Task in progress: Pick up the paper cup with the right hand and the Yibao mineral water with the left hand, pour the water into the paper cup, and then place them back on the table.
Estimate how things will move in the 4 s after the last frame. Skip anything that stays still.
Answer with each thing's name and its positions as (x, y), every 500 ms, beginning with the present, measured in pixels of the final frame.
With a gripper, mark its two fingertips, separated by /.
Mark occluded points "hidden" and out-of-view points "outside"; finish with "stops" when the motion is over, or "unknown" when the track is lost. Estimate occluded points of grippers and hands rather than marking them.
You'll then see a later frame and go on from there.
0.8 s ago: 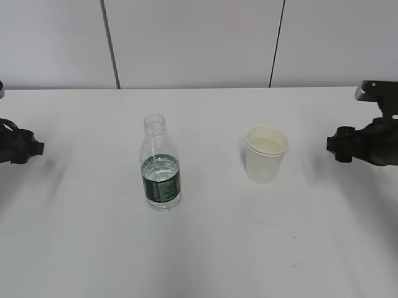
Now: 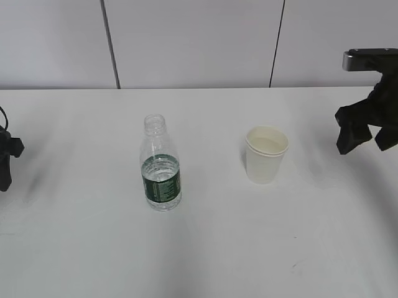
robot's left gripper: outside/(2, 181) outside/(0, 187) outside outside outside outside stops
robot's right gripper: (345, 149)/(380, 146) (365, 133)/outside (376, 120)/outside outside outside outside stops

